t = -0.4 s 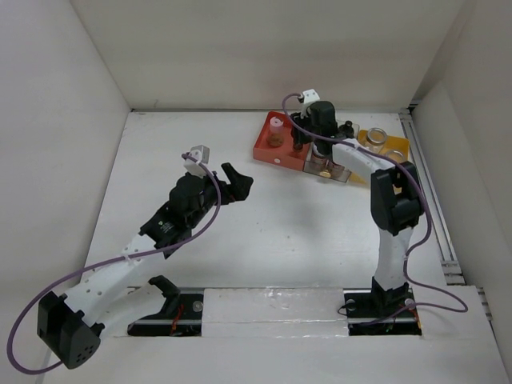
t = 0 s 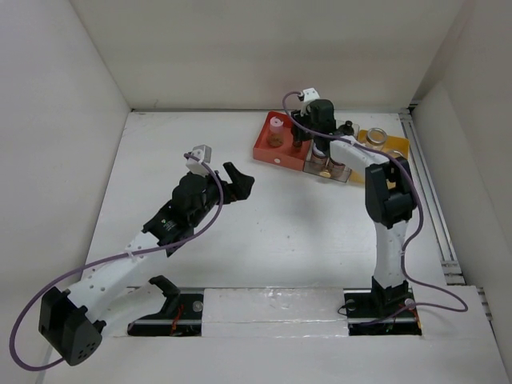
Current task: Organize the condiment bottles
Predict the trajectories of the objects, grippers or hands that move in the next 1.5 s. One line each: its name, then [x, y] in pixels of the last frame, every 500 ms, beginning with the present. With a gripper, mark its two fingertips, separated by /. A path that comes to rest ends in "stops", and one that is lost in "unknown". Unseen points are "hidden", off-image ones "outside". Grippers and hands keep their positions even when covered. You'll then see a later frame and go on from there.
robot's right gripper: [292, 131]/[303, 128] [286, 134]/[307, 128] [288, 107]/[314, 96] unknown

